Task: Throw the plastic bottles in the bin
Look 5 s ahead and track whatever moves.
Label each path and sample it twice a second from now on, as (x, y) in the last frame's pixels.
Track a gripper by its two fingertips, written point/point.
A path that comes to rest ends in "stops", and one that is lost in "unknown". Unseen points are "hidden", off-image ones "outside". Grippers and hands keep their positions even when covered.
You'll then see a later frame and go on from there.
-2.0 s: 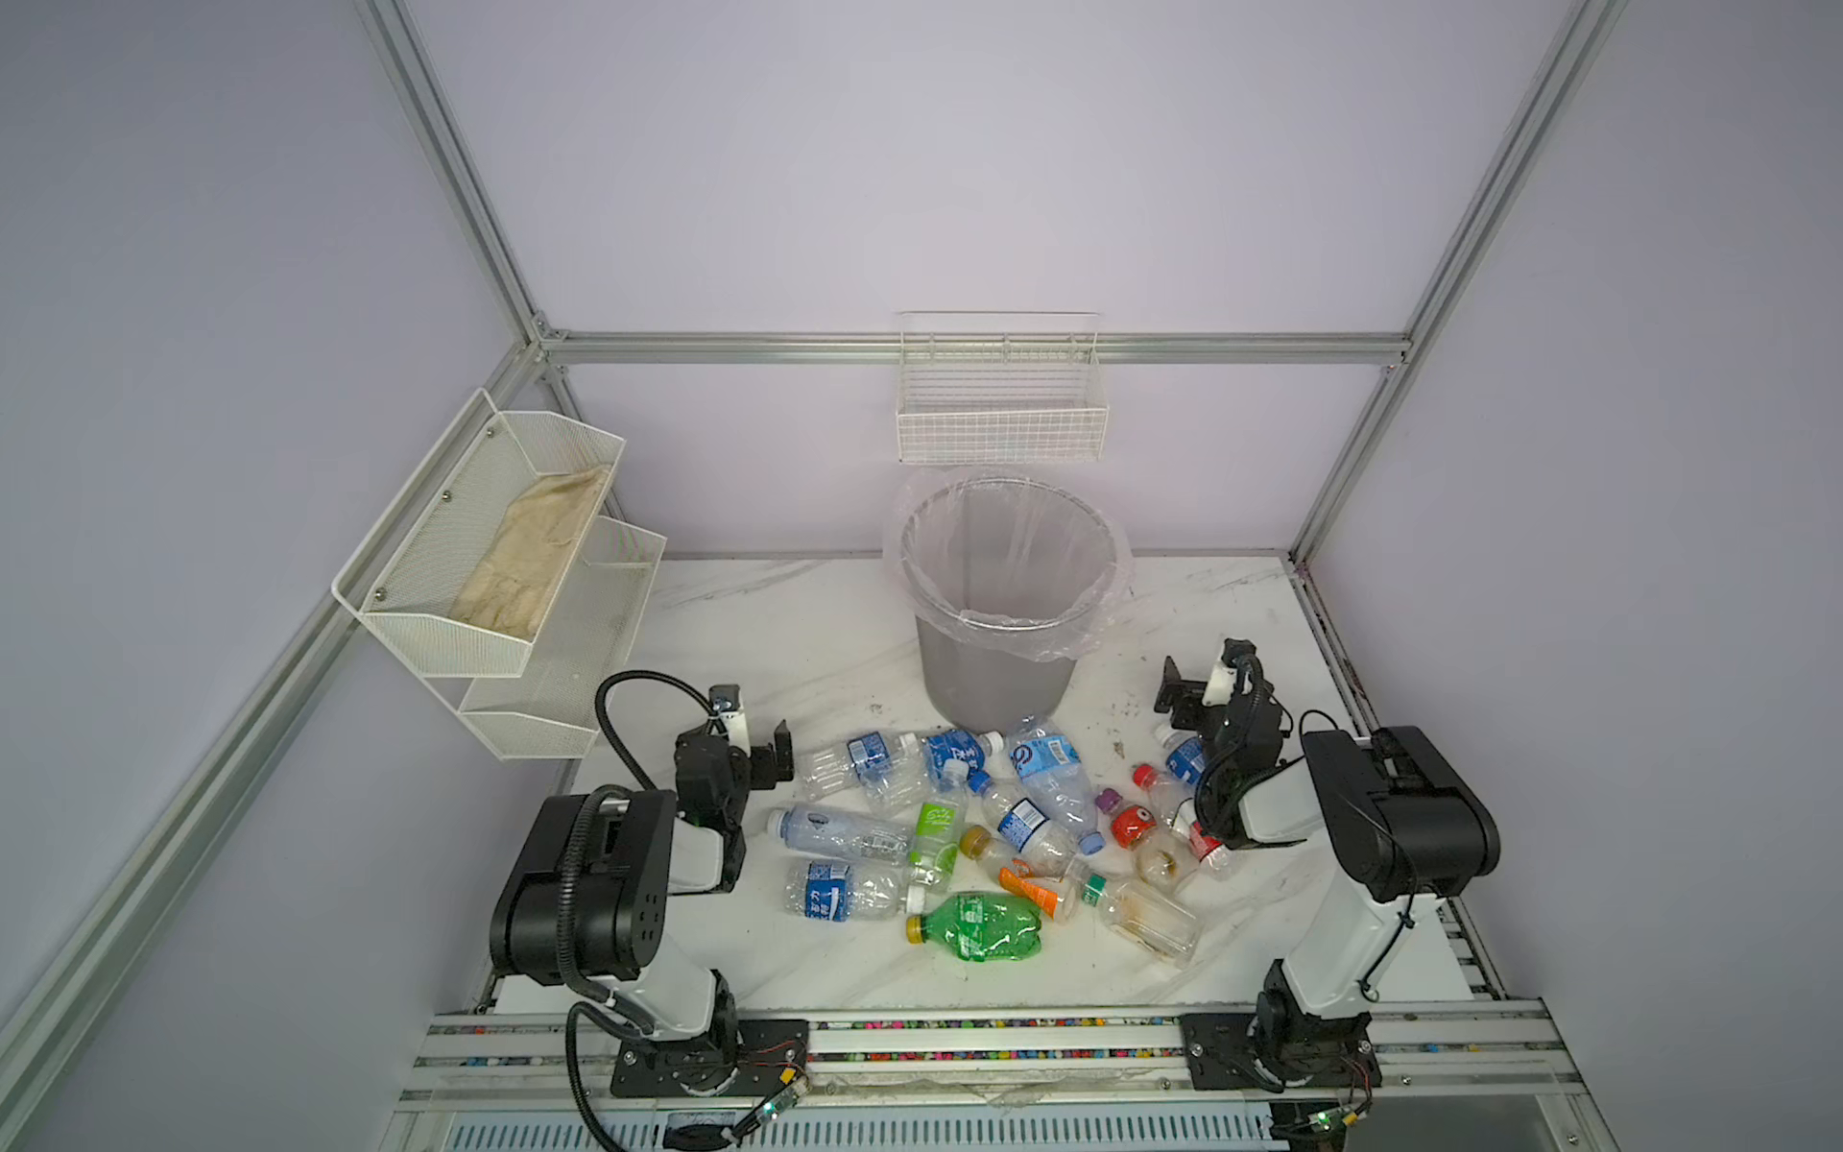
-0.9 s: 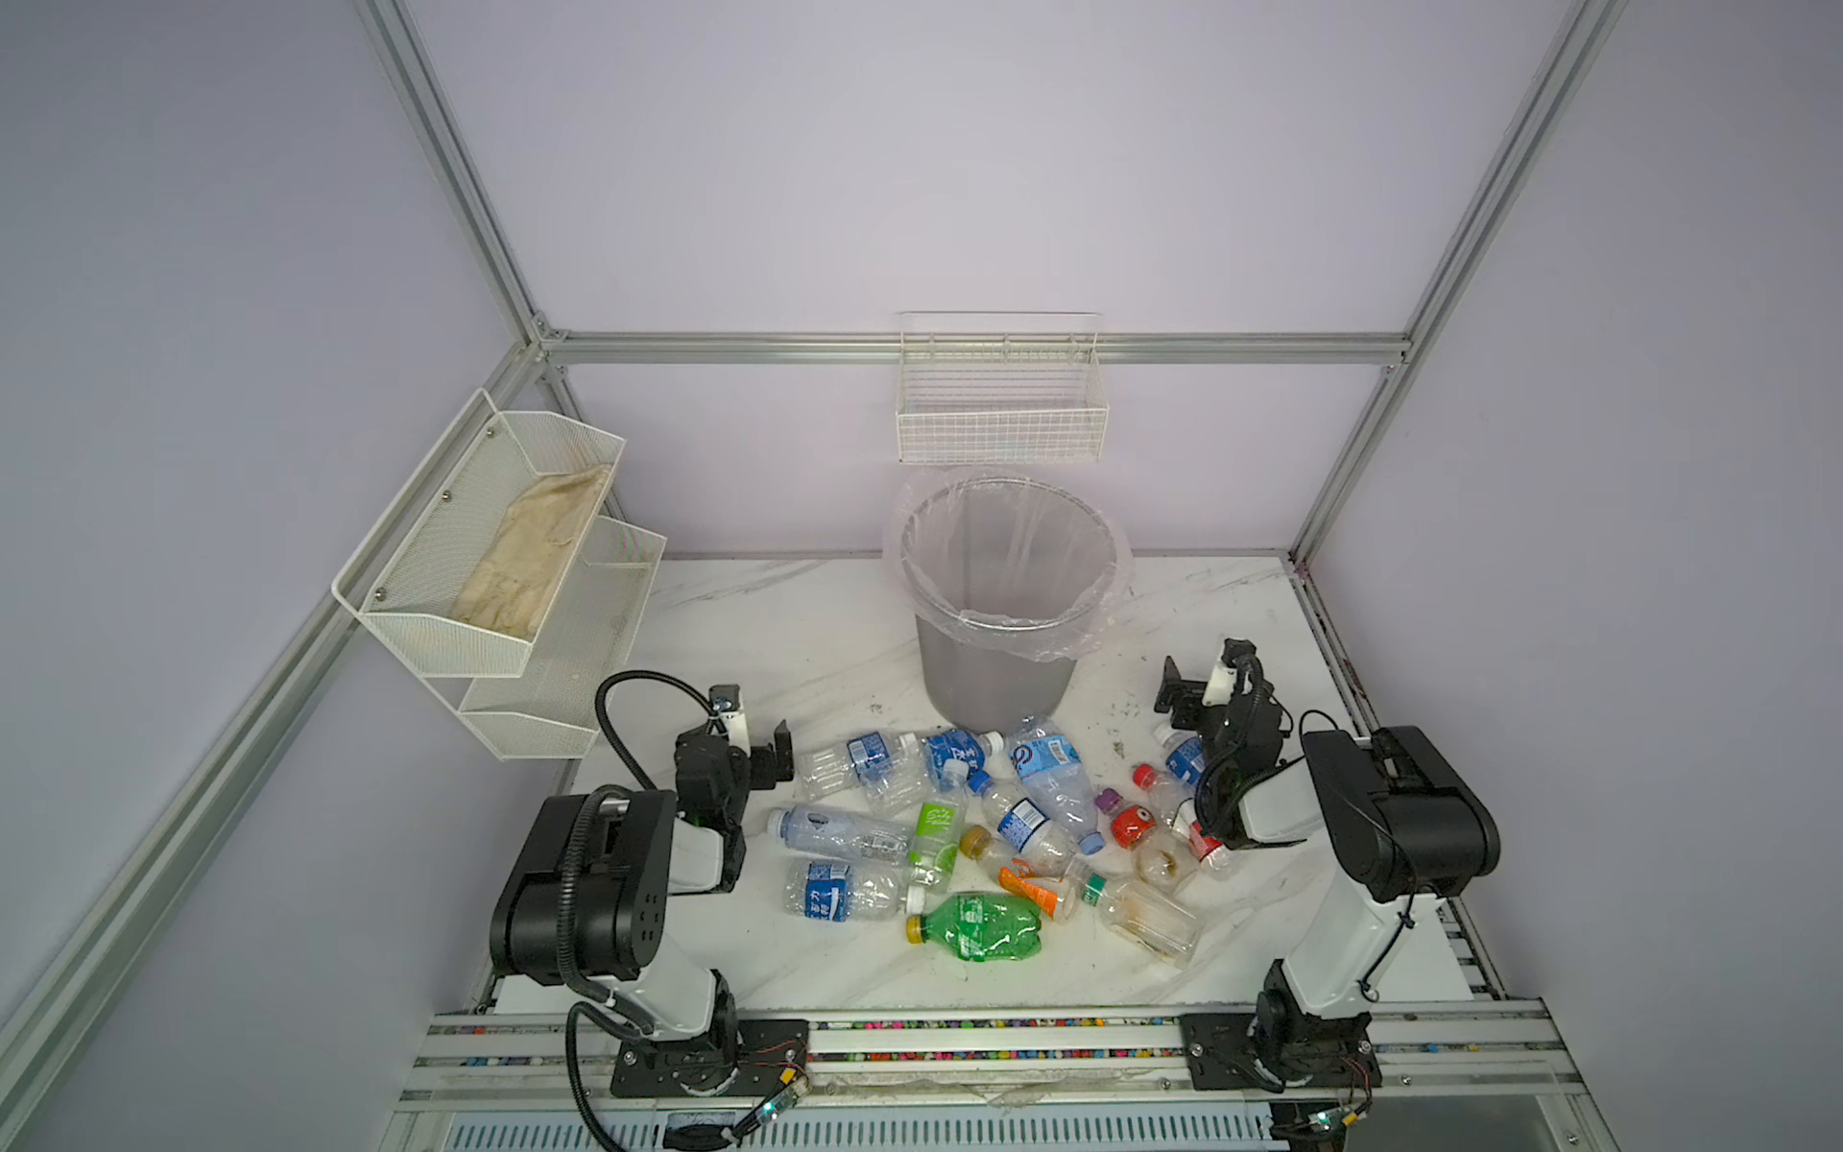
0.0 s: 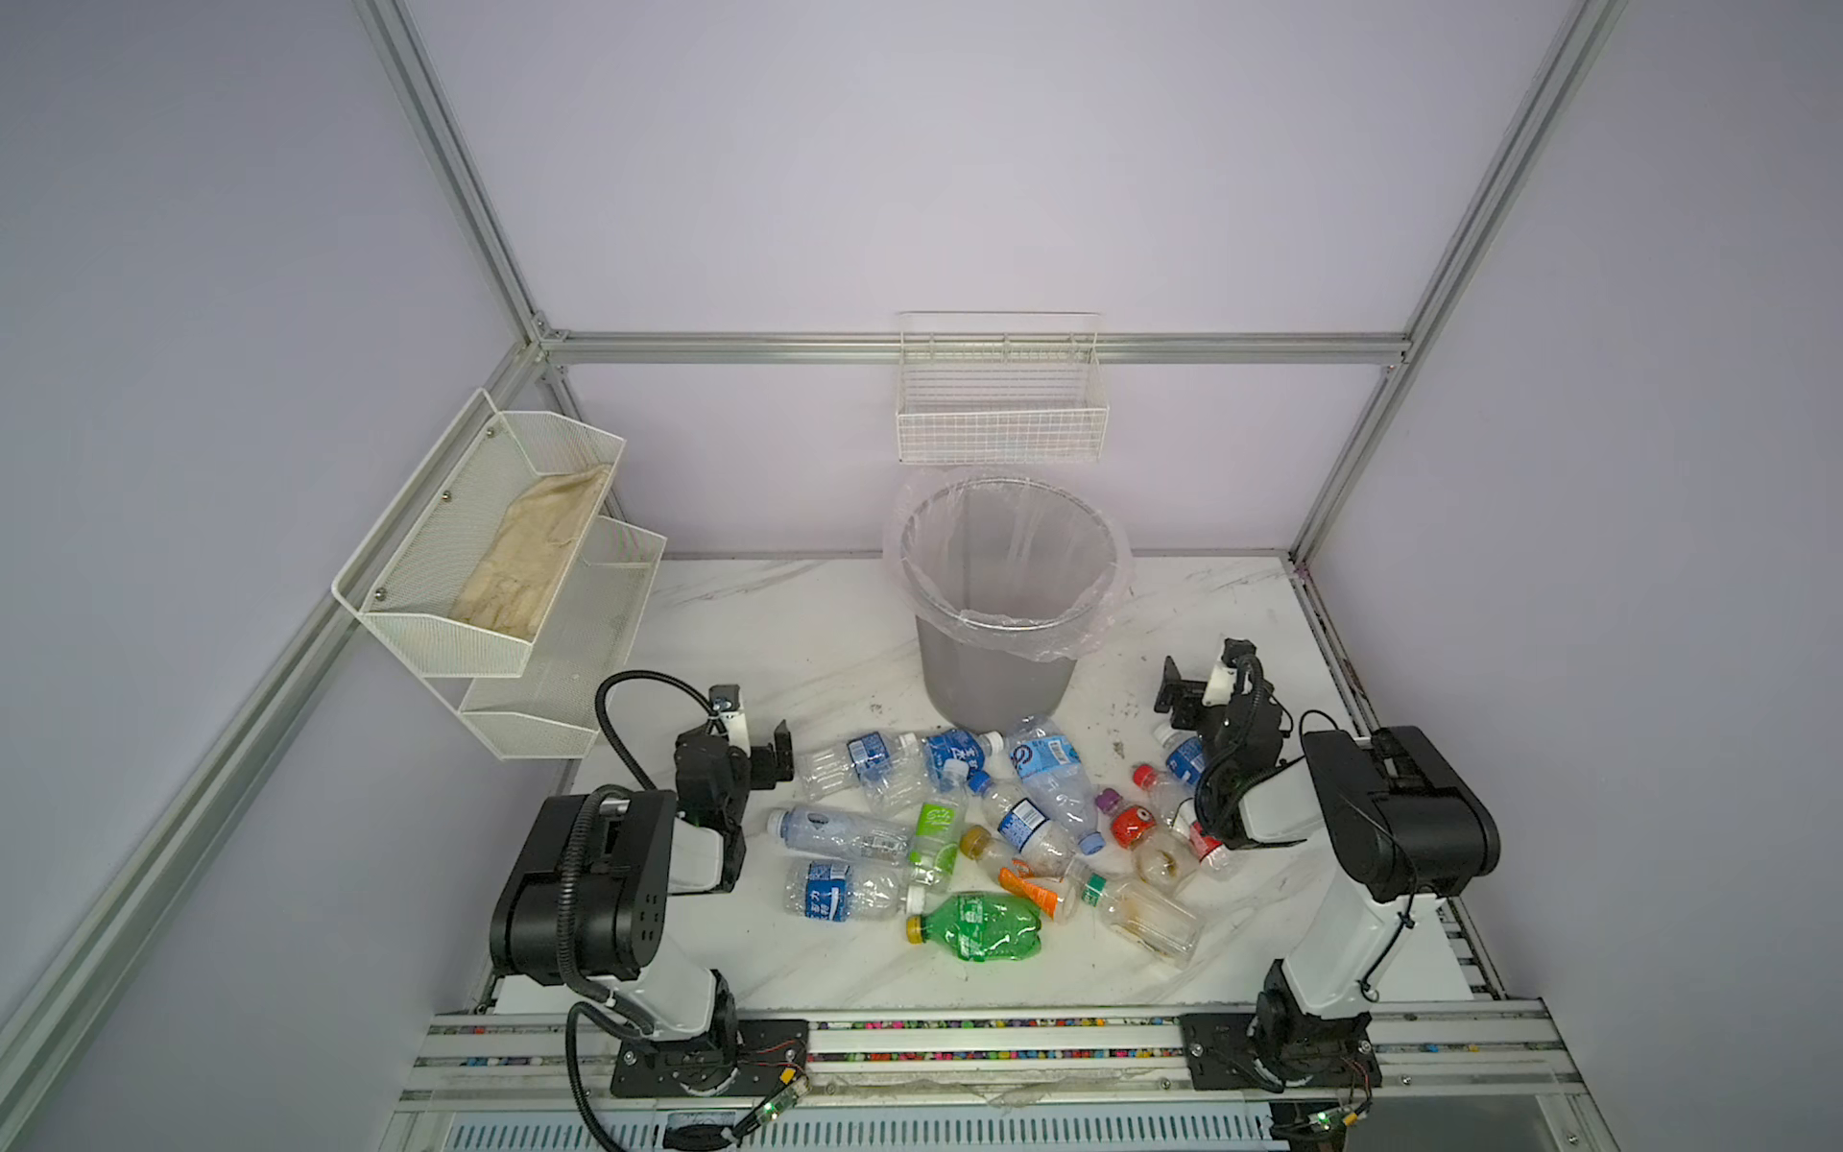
robot's left gripper: (713, 725)/(783, 725) (713, 725)/(783, 725) (713, 725)/(783, 725) (713, 725)/(783, 725) (714, 725)/(783, 725) (665, 666)/(743, 652) (680, 692)/(763, 681) (718, 741)/(795, 739) stops
robot's right gripper: (1167, 660)/(1234, 664) (1167, 660)/(1234, 664) (1167, 660)/(1234, 664) (1167, 660)/(1234, 664) (1167, 660)/(1234, 664) (1183, 589)/(1259, 592) (1122, 588)/(1178, 593) (1052, 667)/(1109, 674) (973, 777)/(1030, 754) (917, 816)/(973, 795) (911, 811)/(967, 809)

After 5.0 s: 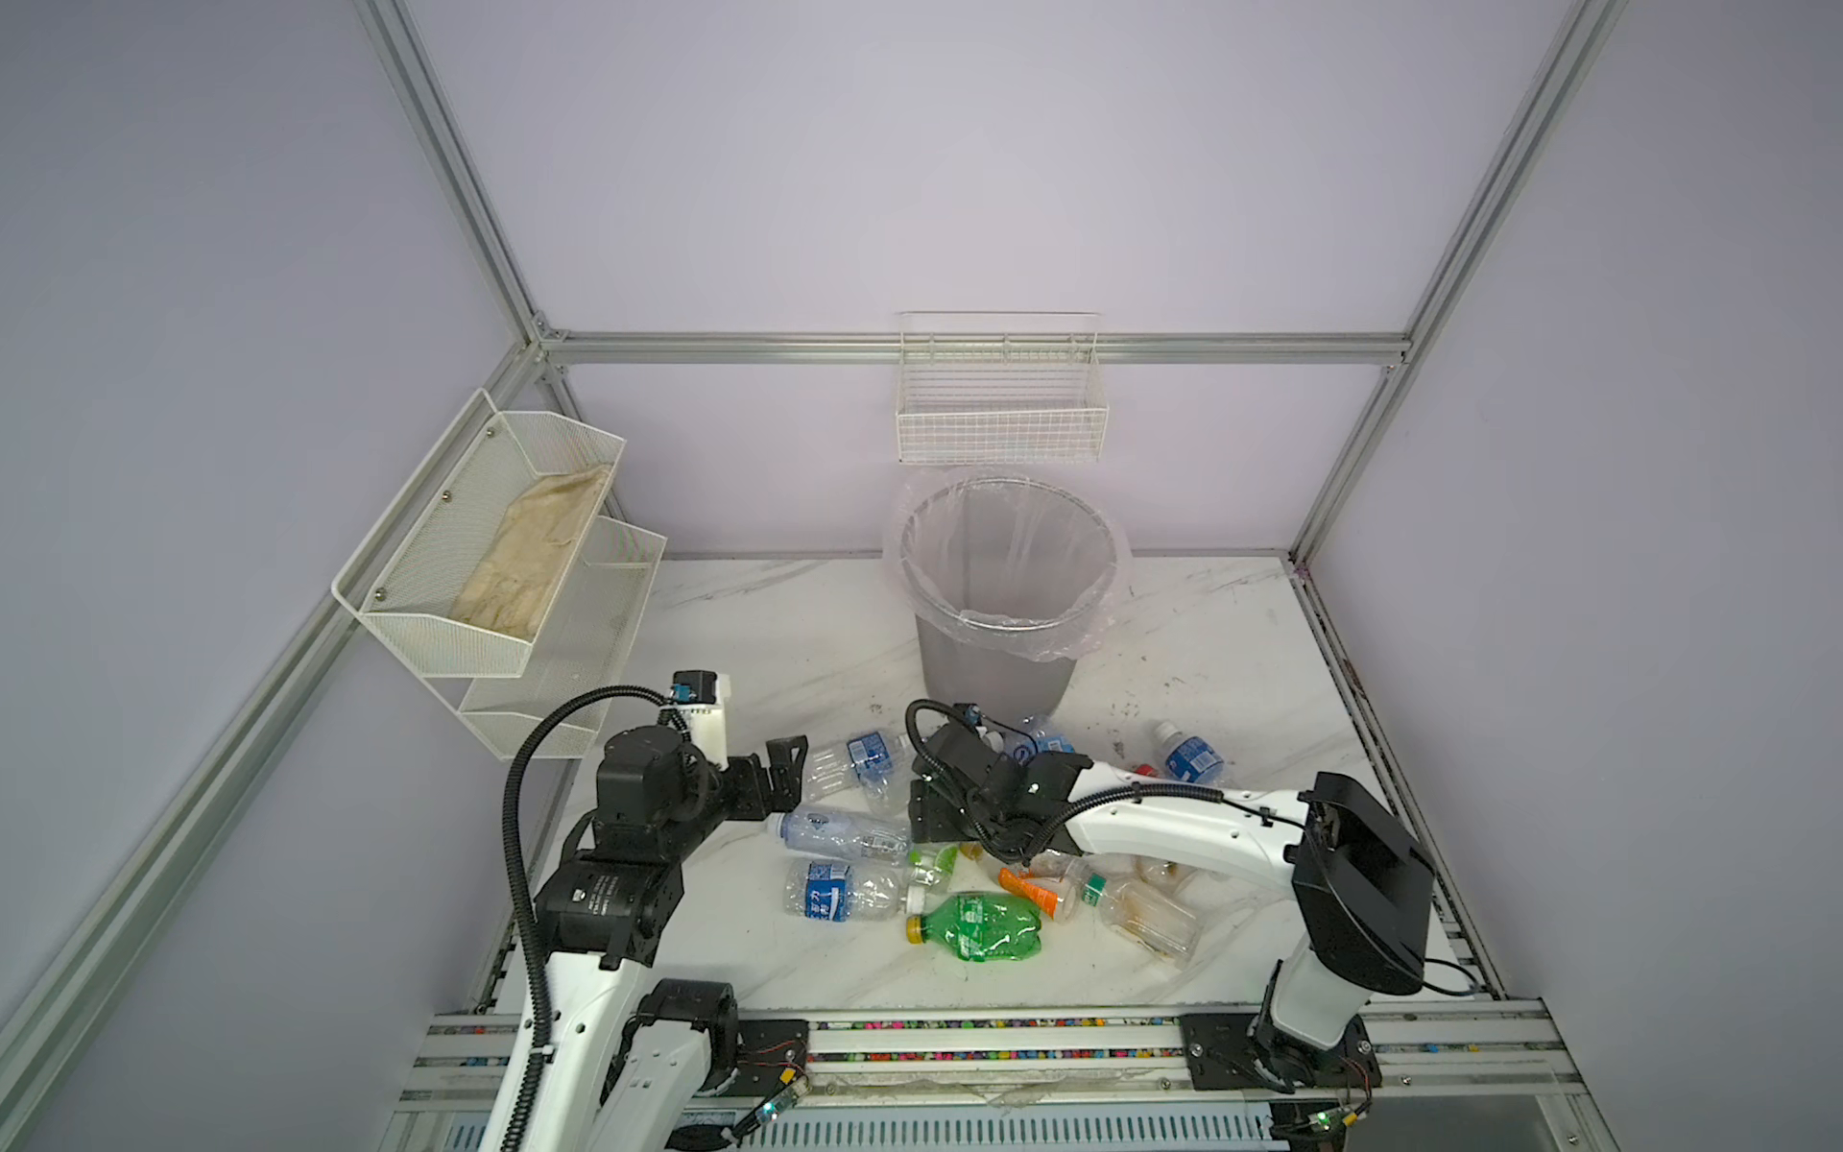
clear bottle with lime label: (933, 850) (934, 851) (938, 850) (945, 831) (933, 775) hidden (980, 577) (996, 553) (1011, 529) (999, 573) hidden
robot's right gripper: (910, 810)/(966, 808) (916, 803)/(972, 805) (921, 807)/(970, 812) (933, 798)/(968, 804) (901, 739)/(937, 741) (899, 659)/(939, 653) (956, 579)/(1000, 573) (976, 531)/(1020, 527) (995, 496)/(1035, 496) (978, 489)/(1057, 495) (1010, 501)/(1093, 508)

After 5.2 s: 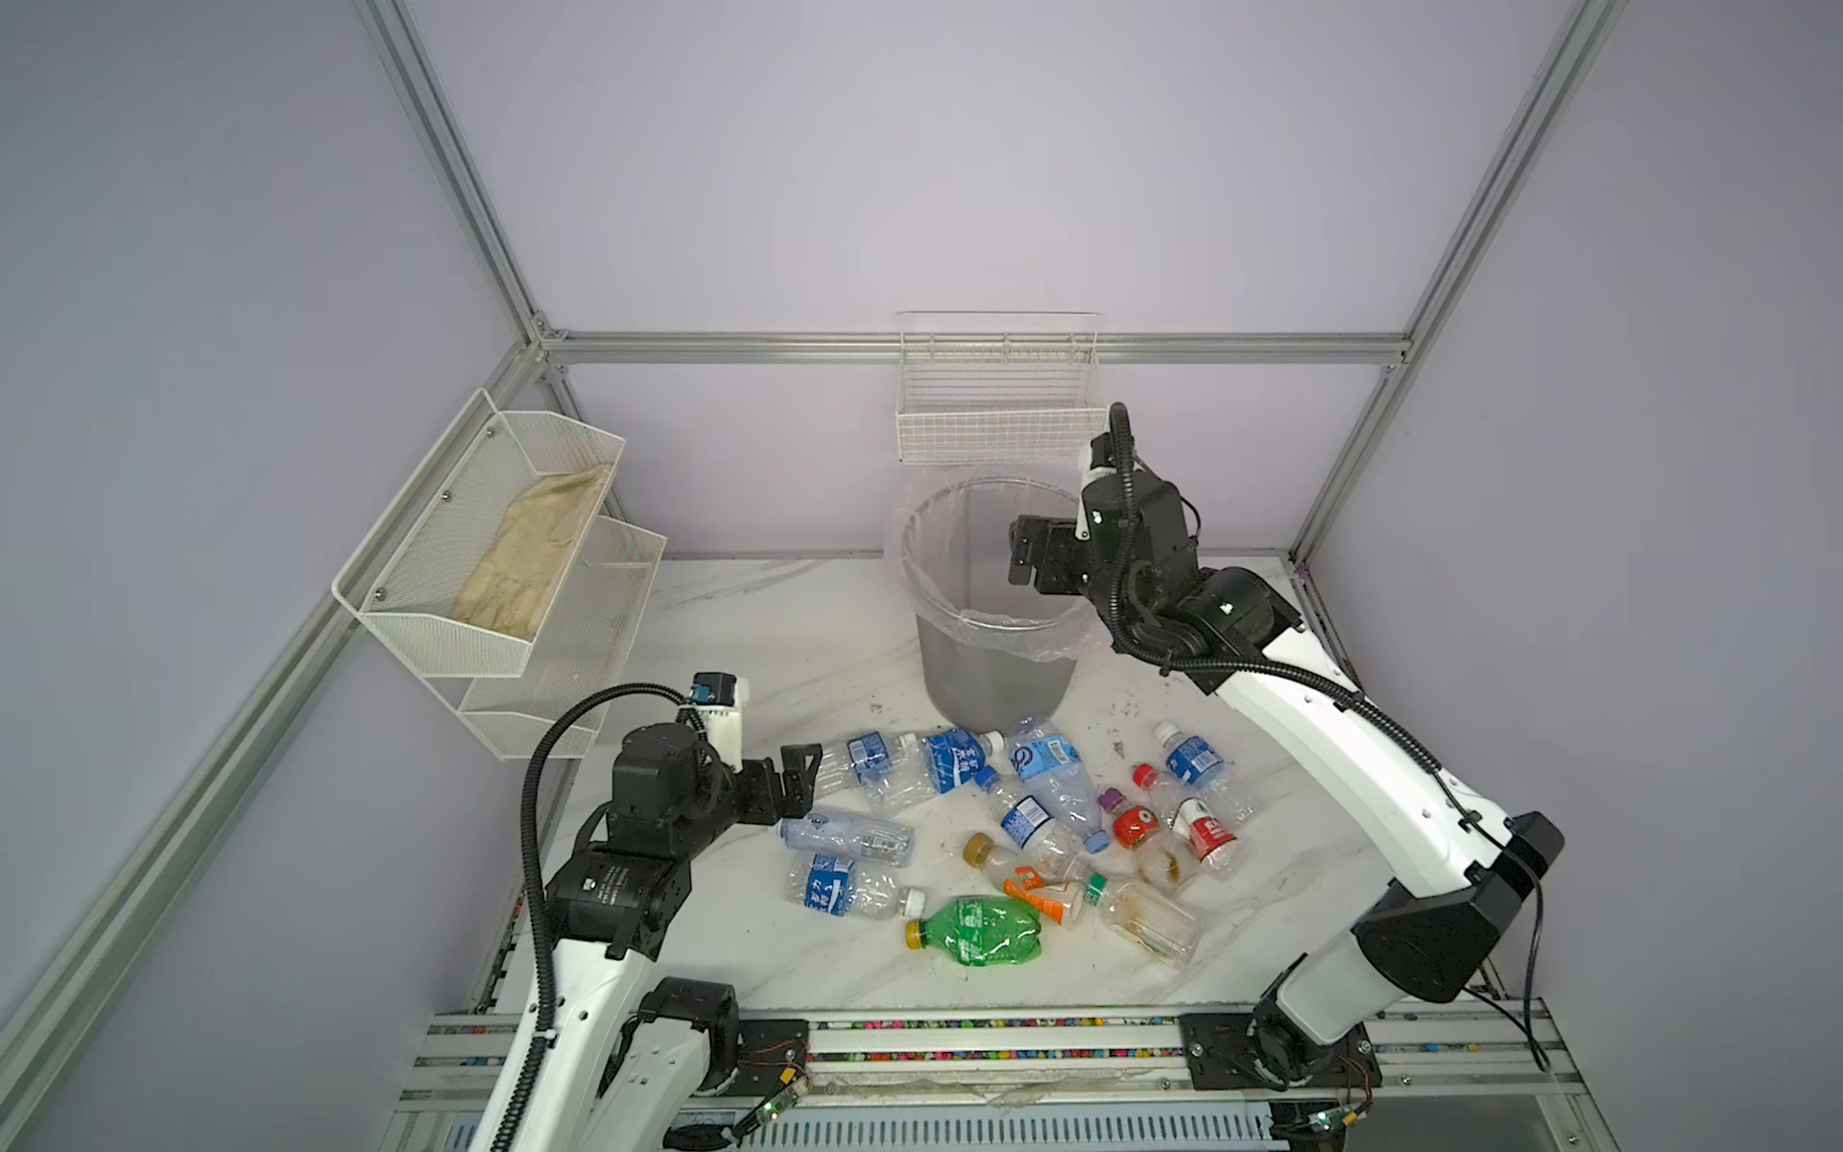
crumpled blue-label bottle: (942, 766) (942, 766) (942, 766) (942, 766) (946, 768) (947, 770) (947, 772) (951, 745) (956, 711) (962, 724) (968, 666)
robot's left gripper: (744, 748)/(819, 750) (799, 756)/(866, 767) (863, 752)/(925, 768) (886, 743)/(943, 761) (905, 764)/(954, 788) (905, 779)/(946, 802) (923, 782)/(941, 792) (922, 762)/(936, 771) (928, 731)/(944, 741) (933, 759)/(949, 773) (946, 688)/(963, 701)
robot's right gripper: (1010, 529)/(1091, 533) (1035, 600)/(1114, 599) (1051, 620)/(1127, 620) (1055, 631)/(1131, 631) (1059, 637)/(1135, 637) (1059, 642)/(1135, 642) (1062, 641)/(1138, 643) (1065, 638)/(1142, 642) (1079, 629)/(1155, 636) stops

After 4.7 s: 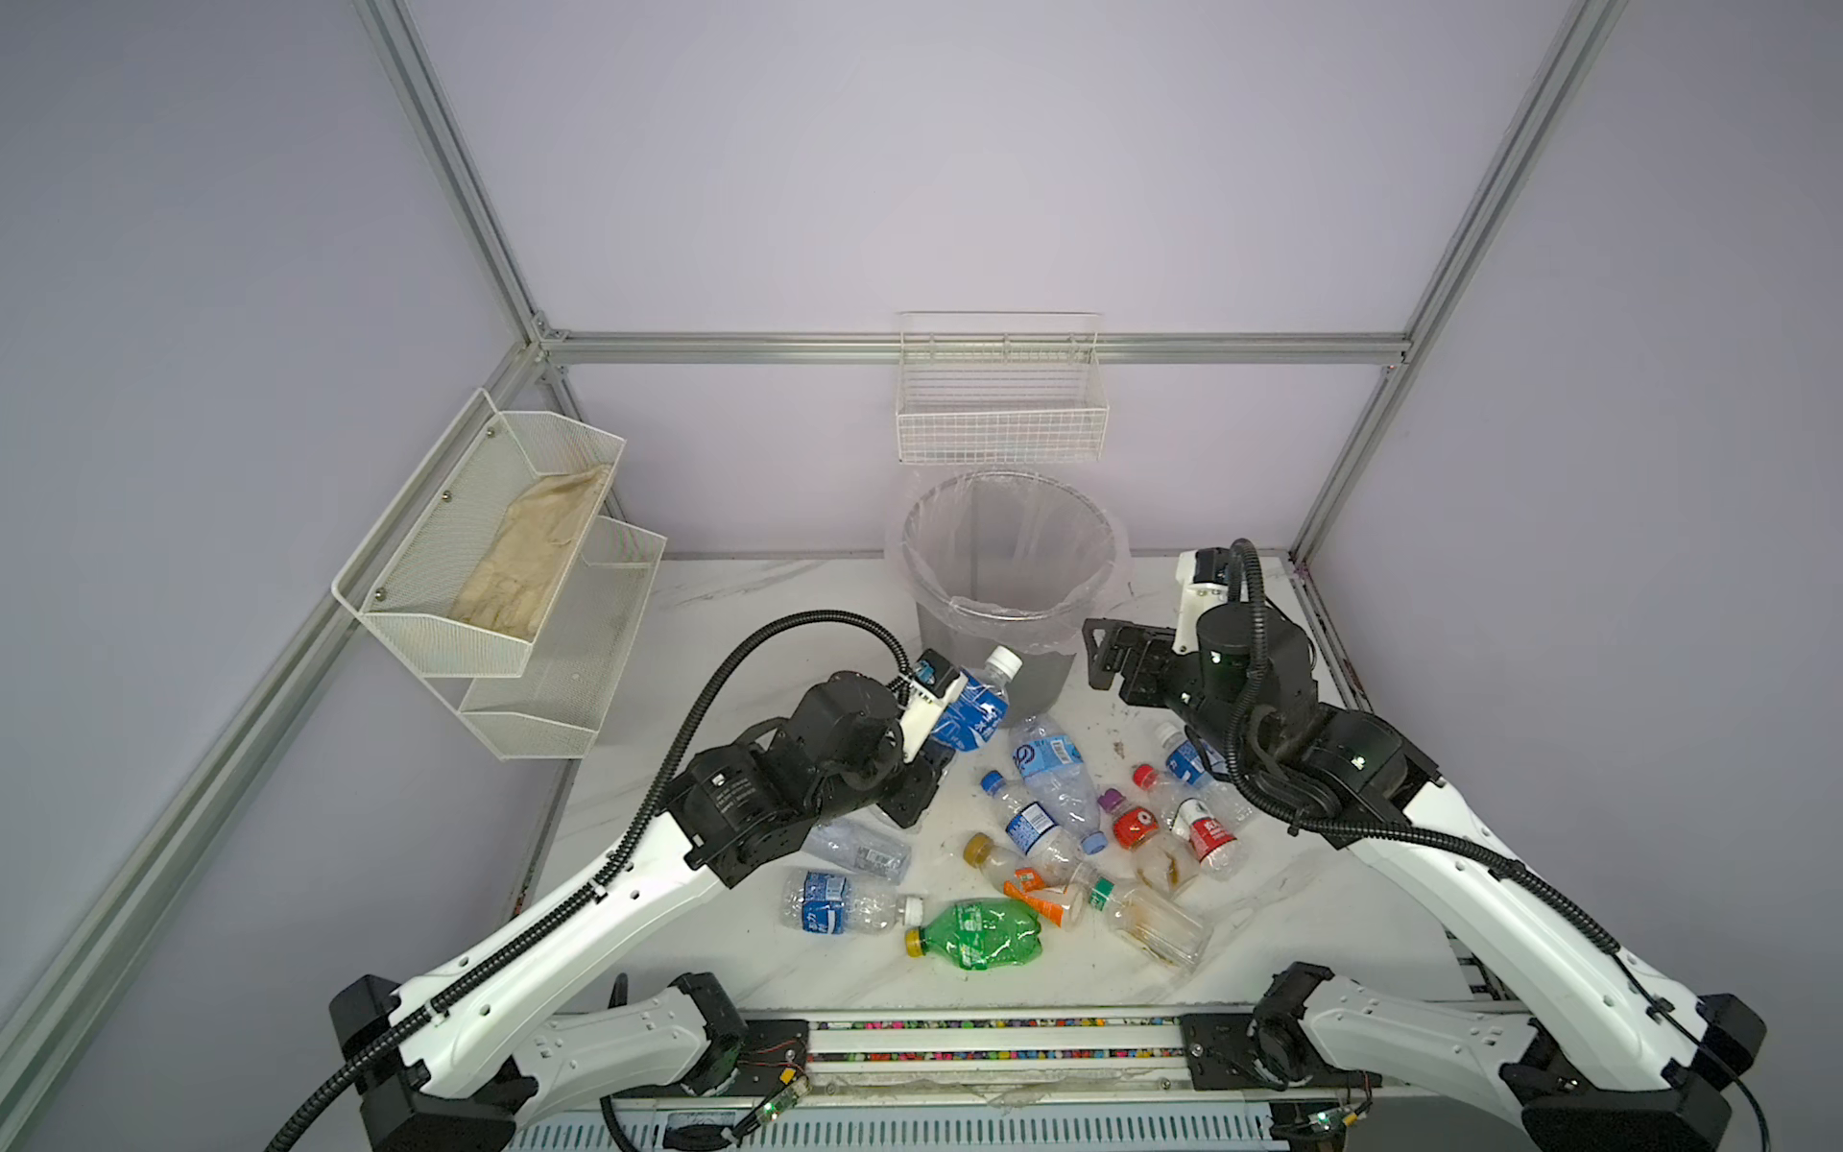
crumpled blue-label bottle: (965, 720) (971, 631) (994, 547) (1022, 528) hidden hidden hidden hidden hidden hidden hidden
robot's left gripper: (935, 740)/(951, 754) (952, 655)/(969, 669) (974, 573)/(994, 585) (960, 488)/(1025, 516) (918, 458)/(1005, 499) (876, 541)/(960, 590) (825, 636)/(907, 682) (758, 698)/(843, 721) (735, 736)/(818, 748) (717, 740)/(803, 748) (701, 745)/(789, 747)
robot's right gripper: (1085, 625)/(1162, 635) (1089, 635)/(1165, 645) (1089, 643)/(1165, 653) (1097, 638)/(1173, 650) (1085, 637)/(1161, 648) (1069, 643)/(1142, 646) (984, 712)/(1050, 683) (915, 782)/(968, 724) (864, 875)/(905, 800) (839, 928)/(871, 854) (827, 940)/(856, 870)

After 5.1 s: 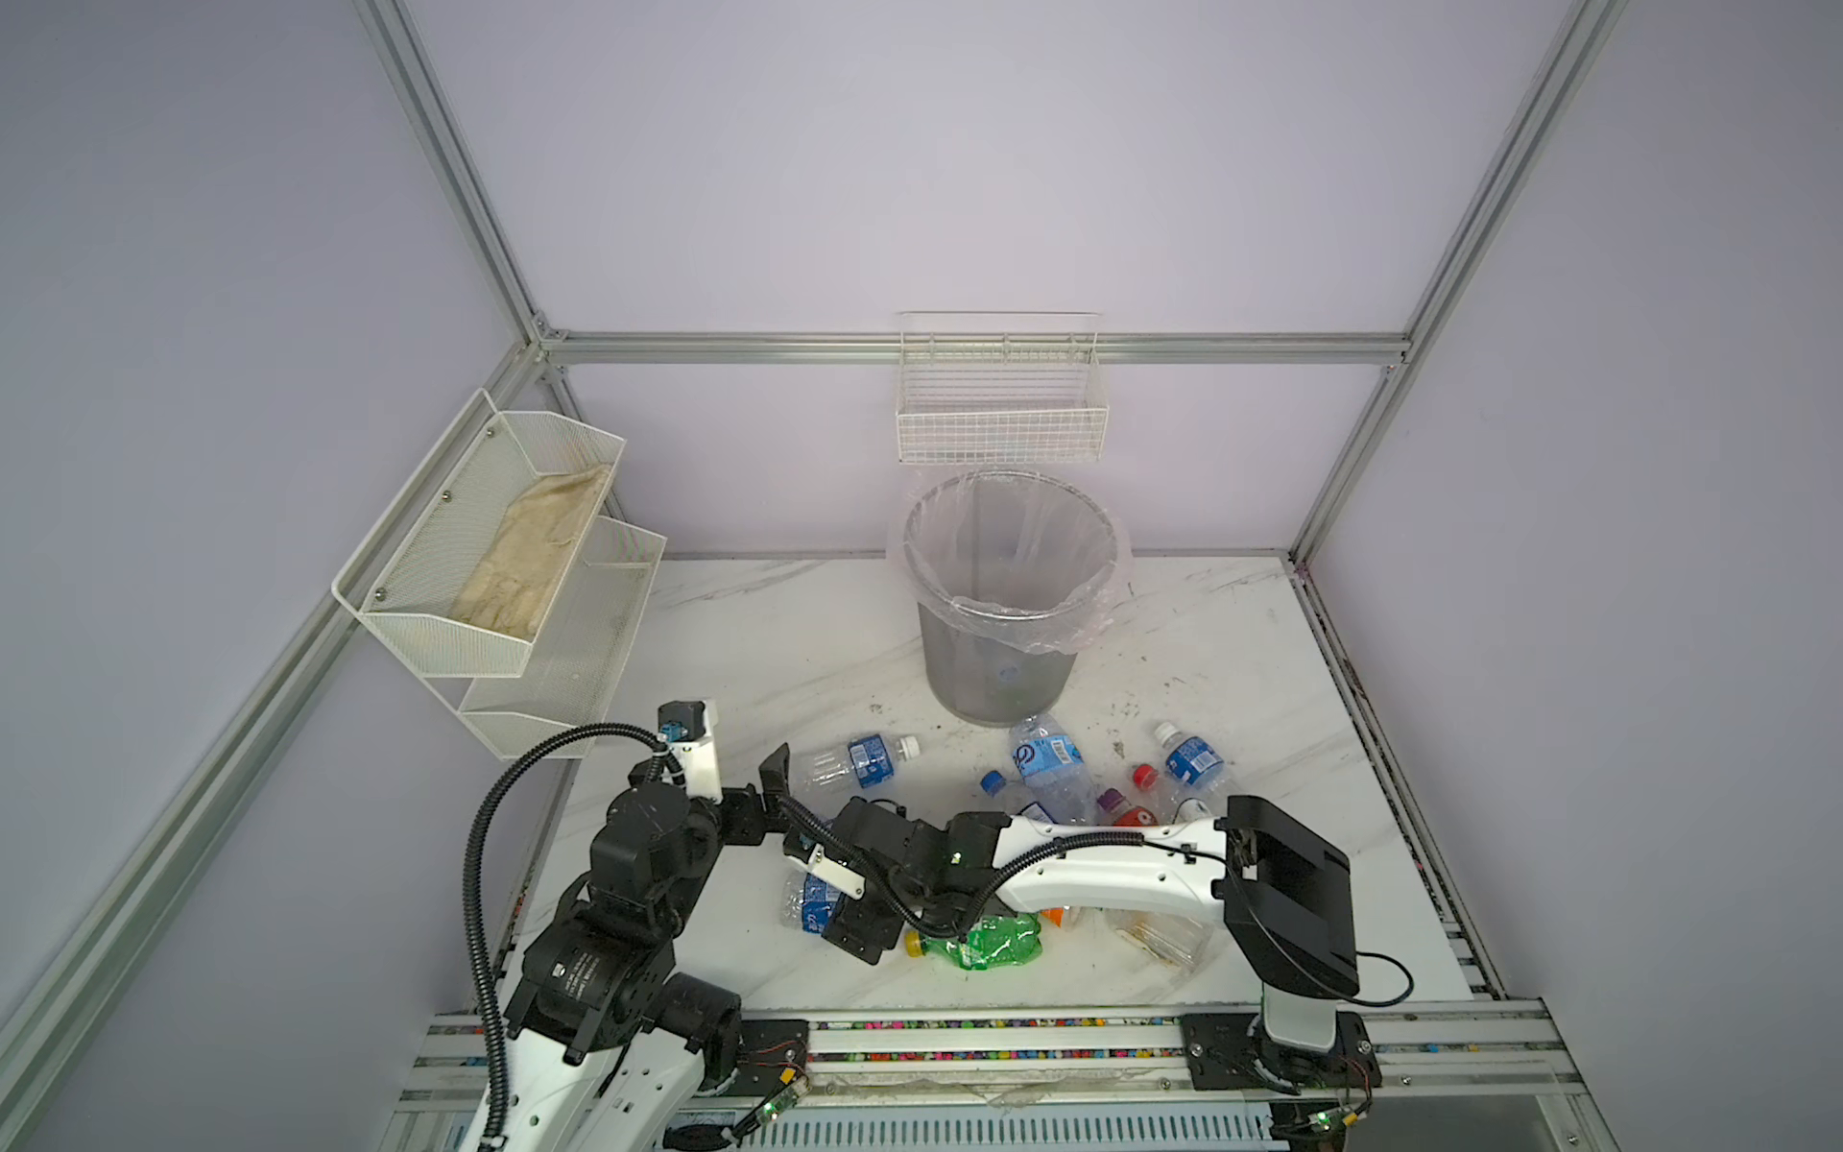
clear bottle with blue label: (849, 904) (849, 904) (855, 899) (867, 853) (893, 789) (957, 687) (1021, 580) (1023, 512) (1013, 550) (1005, 610) (1005, 609)
robot's left gripper: (700, 746)/(788, 748) (694, 747)/(783, 748) (695, 747)/(783, 748) (696, 747)/(785, 747) (697, 747)/(785, 747) (699, 747)/(787, 748) (703, 747)/(790, 749) (708, 747)/(794, 750) (715, 747)/(800, 751) (807, 733)/(876, 762) (958, 842)/(997, 920)
robot's right gripper: (827, 940)/(855, 870) (845, 934)/(870, 875) (856, 914)/(875, 868) (856, 870)/(881, 824) (891, 806)/(923, 763) (947, 707)/(989, 676) (1006, 601)/(1053, 583) (1002, 522)/(1047, 509) (988, 514)/(1066, 499) (1028, 497)/(1109, 486) (1051, 518)/(1132, 507)

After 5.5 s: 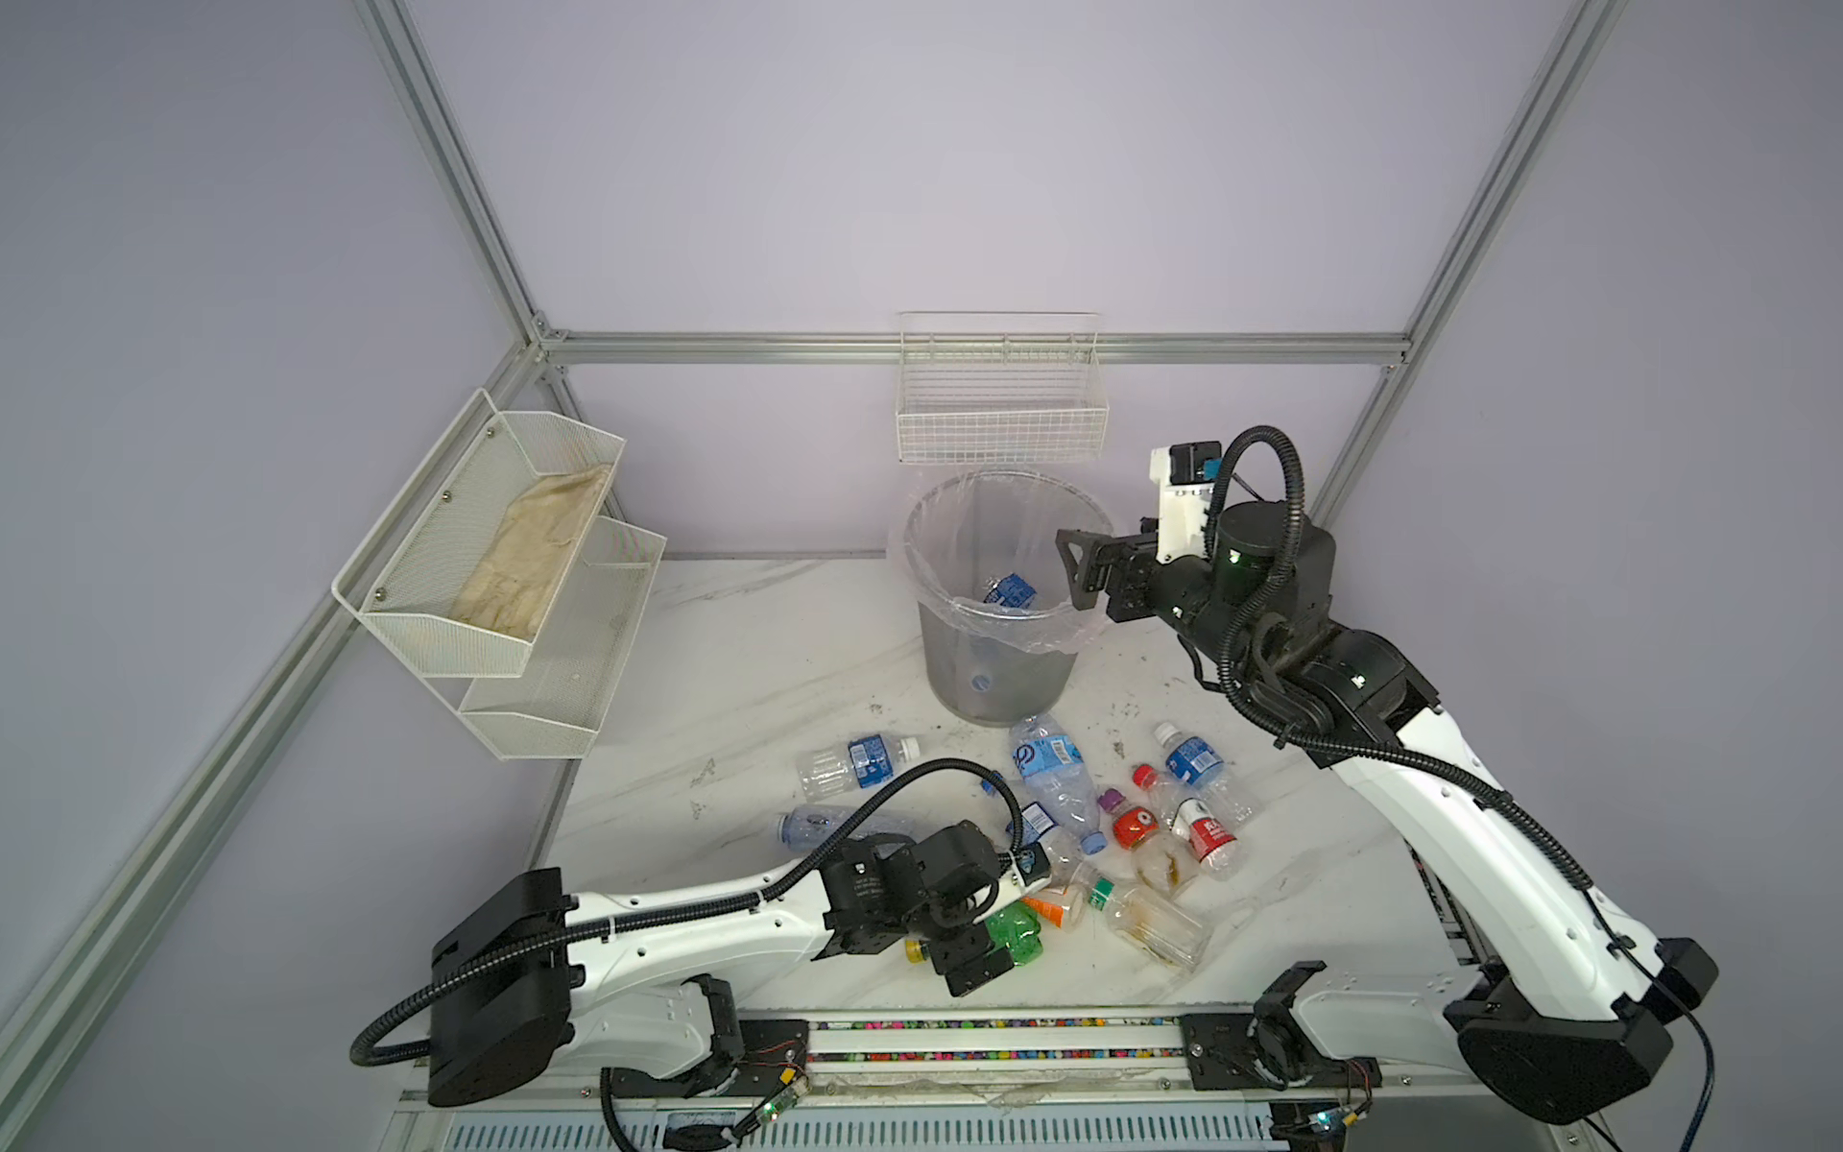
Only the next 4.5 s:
green bottle with yellow cap: (979, 936) (979, 936) (979, 936) (977, 938) (973, 937) (971, 934) (971, 935) (973, 923) (973, 864) (965, 762)
robot's left gripper: (975, 878)/(1008, 961) (977, 885)/(1008, 967) (974, 897)/(1002, 973) (979, 907)/(1000, 964) (980, 897)/(1001, 952) (984, 908)/(992, 931) (981, 911)/(989, 931) (977, 911)/(983, 926) (972, 872)/(976, 881) (953, 759)/(958, 765)
robot's right gripper: (1059, 536)/(1140, 525) (1069, 551)/(1149, 541) (1076, 563)/(1156, 554) (1082, 566)/(1163, 559) (1089, 568)/(1169, 563) (1092, 569)/(1173, 565) (1093, 569)/(1175, 565) (1099, 574)/(1181, 570) (1117, 577)/(1200, 576) (1128, 592)/(1210, 595)

